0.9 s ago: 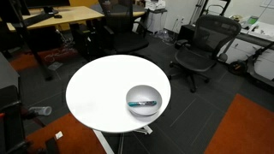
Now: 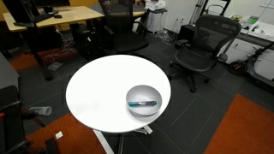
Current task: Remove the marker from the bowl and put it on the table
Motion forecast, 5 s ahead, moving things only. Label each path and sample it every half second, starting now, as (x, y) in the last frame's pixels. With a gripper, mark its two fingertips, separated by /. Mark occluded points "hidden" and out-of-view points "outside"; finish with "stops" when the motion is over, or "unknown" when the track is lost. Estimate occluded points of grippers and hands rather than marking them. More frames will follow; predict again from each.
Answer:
gripper: (37, 32)/(37, 15) (72, 36)/(68, 22) (99, 48)/(94, 34) (116, 61)/(110, 47) (130, 77)/(124, 63) (142, 91)/(136, 76) (143, 101)/(138, 86) (143, 105)/(138, 90) (143, 107)/(140, 93) (145, 108)/(143, 96) (146, 105)/(146, 102)

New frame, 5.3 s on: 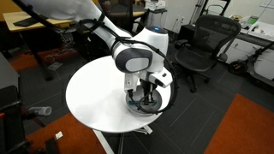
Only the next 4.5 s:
teal-capped marker: (143, 103) (144, 87) (146, 72) (130, 66) (116, 61) (115, 66) (115, 72) (116, 75) (116, 77) (116, 79)
gripper: (147, 105)/(146, 102) (152, 93)/(151, 90) (150, 74)/(149, 71) (133, 64)/(132, 61) (120, 62)/(120, 60) (119, 66)/(118, 64) (119, 74)/(118, 72) (120, 77)/(119, 72) (123, 69)/(121, 60) (125, 53)/(121, 45)

